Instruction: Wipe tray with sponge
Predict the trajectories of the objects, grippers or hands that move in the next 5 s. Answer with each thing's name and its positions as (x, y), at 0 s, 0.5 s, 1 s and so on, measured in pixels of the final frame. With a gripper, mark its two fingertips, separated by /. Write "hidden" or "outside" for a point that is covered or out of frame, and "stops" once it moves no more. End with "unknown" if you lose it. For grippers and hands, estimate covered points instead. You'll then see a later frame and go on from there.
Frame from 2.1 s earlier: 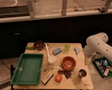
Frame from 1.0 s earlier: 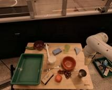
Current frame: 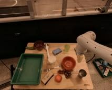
robot's right gripper: (80, 62)/(77, 50) (75, 61)/(72, 50) (72, 61)/(68, 50) (69, 61)/(66, 51) (67, 61)/(64, 50) (65, 60)/(61, 50) (62, 60)/(59, 50) (61, 59)/(57, 49) (59, 58)/(55, 49) (58, 58)/(54, 49) (57, 57)/(53, 49)

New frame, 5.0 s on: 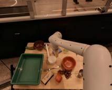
robot's right gripper: (57, 57)/(53, 49) (57, 57)/(52, 49) (56, 56)/(52, 50) (56, 56)/(52, 51) (56, 55)/(52, 51) (58, 57)/(52, 49) (61, 57)/(55, 49) (62, 57)/(57, 49) (62, 57)/(56, 50) (61, 56)/(57, 52) (59, 55)/(59, 54)

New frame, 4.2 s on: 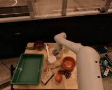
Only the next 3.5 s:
robot's right gripper: (62, 57)/(56, 50) (60, 55)/(58, 53) (59, 55)/(59, 54) (60, 55)/(59, 54) (61, 53)/(60, 52) (61, 52)/(60, 52) (60, 53)/(60, 52) (59, 54)/(58, 53)

